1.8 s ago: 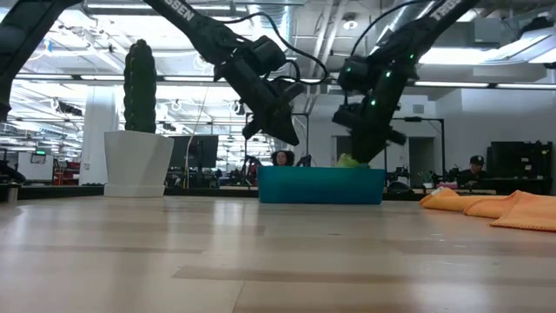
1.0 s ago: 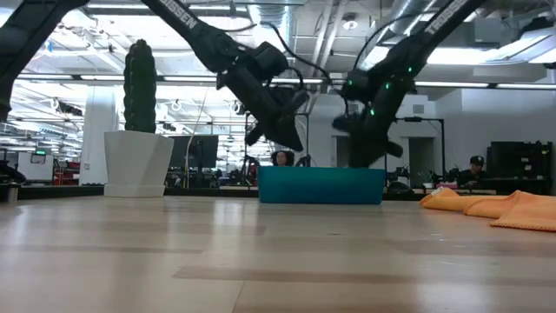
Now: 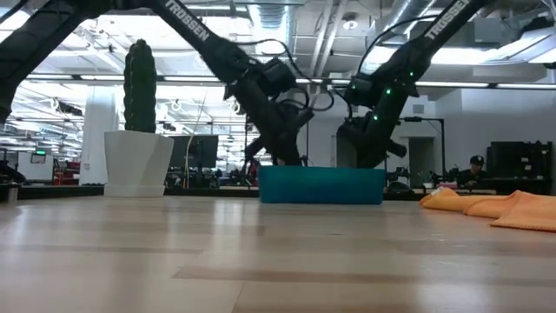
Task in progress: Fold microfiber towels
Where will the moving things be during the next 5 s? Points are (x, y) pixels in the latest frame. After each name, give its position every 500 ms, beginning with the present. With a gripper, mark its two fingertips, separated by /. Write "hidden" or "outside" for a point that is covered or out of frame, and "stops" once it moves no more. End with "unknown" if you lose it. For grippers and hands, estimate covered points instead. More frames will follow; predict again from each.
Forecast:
orange microfiber towel: (508, 210) (508, 210) (508, 210) (508, 210) (508, 210) (508, 210) (508, 210) (508, 207) (508, 194) (508, 180) (508, 167)
robot's left gripper: (299, 166)/(299, 166) (318, 89)/(318, 89) (310, 2)/outside outside (458, 122)/(461, 119) (462, 183)/(468, 185) (318, 117)/(306, 102) (288, 32)/(278, 13) (290, 19)/outside (337, 85)/(330, 83) (378, 164)/(370, 178)
robot's right gripper: (358, 177)/(361, 177) (397, 113)/(400, 115) (483, 131)/(490, 139) outside outside outside (523, 216)/(519, 214) (506, 212)/(507, 212) outside outside outside

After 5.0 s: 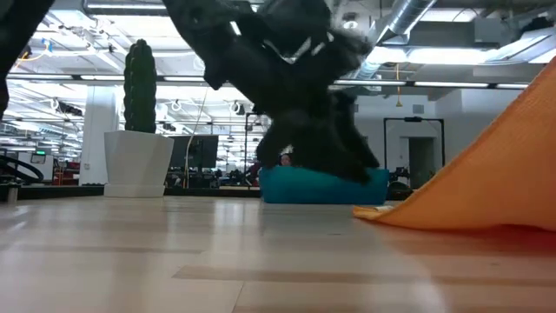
orange microfiber towel: (508, 167) (502, 161) (486, 153) (407, 131) (294, 124) (301, 121) (320, 143) (337, 175) (342, 189) (327, 206) (321, 213)
robot's left gripper: (378, 164)/(370, 178) (371, 214)/(361, 225) (332, 218)/(332, 218) (234, 123)/(234, 123) (188, 66)/(188, 66) (156, 48)/(156, 48) (50, 88)/(50, 88) (139, 118)/(139, 118) (171, 123)/(171, 123) (175, 123)/(174, 118) (176, 124)/(173, 118)
robot's right gripper: outside outside outside outside (396, 37)/(396, 37) (447, 34)/(447, 34) outside outside (554, 140)/(553, 141) outside/(543, 146) (501, 125)/(460, 131)

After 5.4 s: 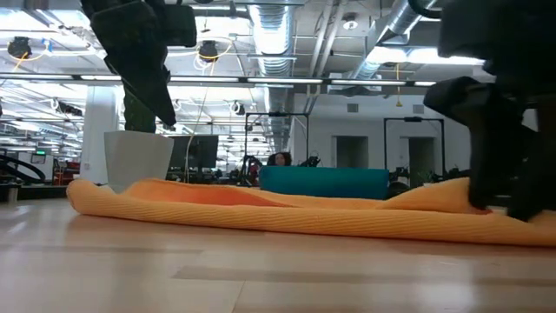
robot's left gripper: (173, 125)/(171, 119) (173, 125)/(171, 119) (158, 131)/(153, 129) (127, 176)/(116, 181) (161, 169)/(146, 174) (155, 191)/(143, 193) (131, 194)/(131, 194) (147, 188)/(147, 188) stops
robot's right gripper: (528, 222)/(482, 207) (506, 166)/(470, 161) (468, 222)/(444, 211) (487, 221)/(486, 221) (491, 222)/(488, 221) (494, 223)/(490, 222) (480, 177)/(479, 177) (514, 173)/(465, 166) (506, 236)/(452, 217) (481, 218)/(456, 210) (453, 204)/(428, 196)

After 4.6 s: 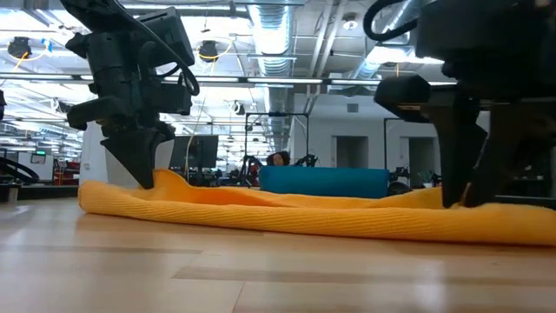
orange microfiber towel: (320, 213) (310, 208) (312, 209) (321, 213) (323, 214) (323, 214) (322, 213) (321, 213) (321, 180) (297, 133) (273, 126)
robot's left gripper: (149, 188)/(149, 188) (149, 187)/(149, 187) (154, 186)/(154, 186) (165, 182)/(165, 182) (166, 182)/(166, 182) (166, 182)/(166, 182) (167, 182)/(167, 182) (173, 179)/(173, 179) (163, 162)/(163, 162) (180, 72)/(180, 72) (149, 71)/(149, 71)
robot's right gripper: (471, 214)/(448, 207) (442, 194)/(417, 187) (404, 190)/(395, 186) (358, 96)/(358, 101) (467, 210)/(443, 202) (464, 206)/(433, 194) (480, 222)/(449, 210) (458, 215)/(457, 214) (387, 93)/(387, 93) (386, 42)/(386, 42) (397, 61)/(397, 61)

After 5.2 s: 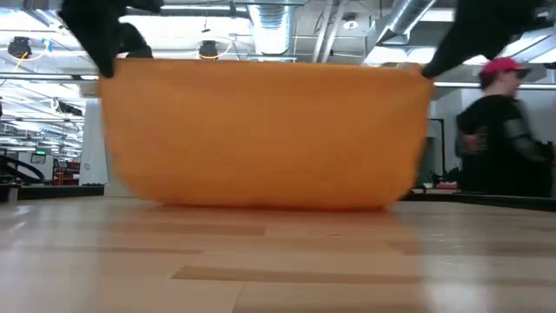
orange microfiber towel: (267, 134) (255, 156) (243, 179) (244, 187) (244, 194) (245, 202) (248, 204) (250, 206) (250, 206) (252, 205) (258, 204)
robot's left gripper: (112, 78)/(112, 78) (89, 112)/(89, 112) (105, 133)/(105, 133) (123, 149)/(123, 149) (129, 152)/(129, 152) (130, 159)/(128, 160) (159, 121)/(155, 120) (163, 88)/(163, 82) (162, 87)/(162, 80) (160, 90)/(160, 83) (161, 91)/(162, 86)
robot's right gripper: (421, 75)/(421, 75) (451, 143)/(451, 143) (411, 169)/(411, 169) (404, 174)/(404, 174) (397, 175)/(398, 174) (393, 182)/(397, 181) (369, 143)/(376, 144) (376, 169)/(386, 171) (386, 182)/(393, 183) (388, 194)/(389, 194) (398, 174)/(398, 174)

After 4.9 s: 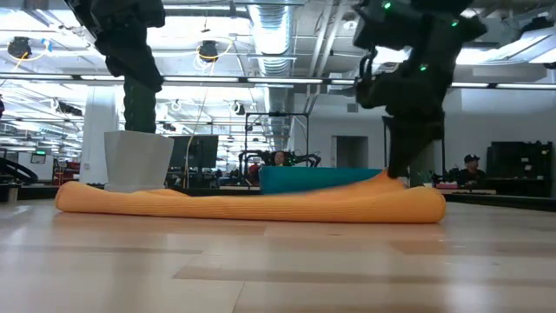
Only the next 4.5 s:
orange microfiber towel: (255, 203) (271, 206) (285, 208) stops
robot's left gripper: (160, 90)/(161, 84) (164, 120)/(164, 118) (181, 123)/(179, 120) (156, 160)/(148, 157) (163, 183)/(160, 179) (152, 200)/(148, 193) (159, 194)/(159, 194) (155, 192)/(152, 187) (154, 197)/(146, 187) (154, 203)/(150, 196)
robot's right gripper: (391, 177)/(391, 177) (415, 179)/(415, 179) (433, 182)/(434, 181) (427, 180)/(429, 179) (421, 178)/(423, 177) stops

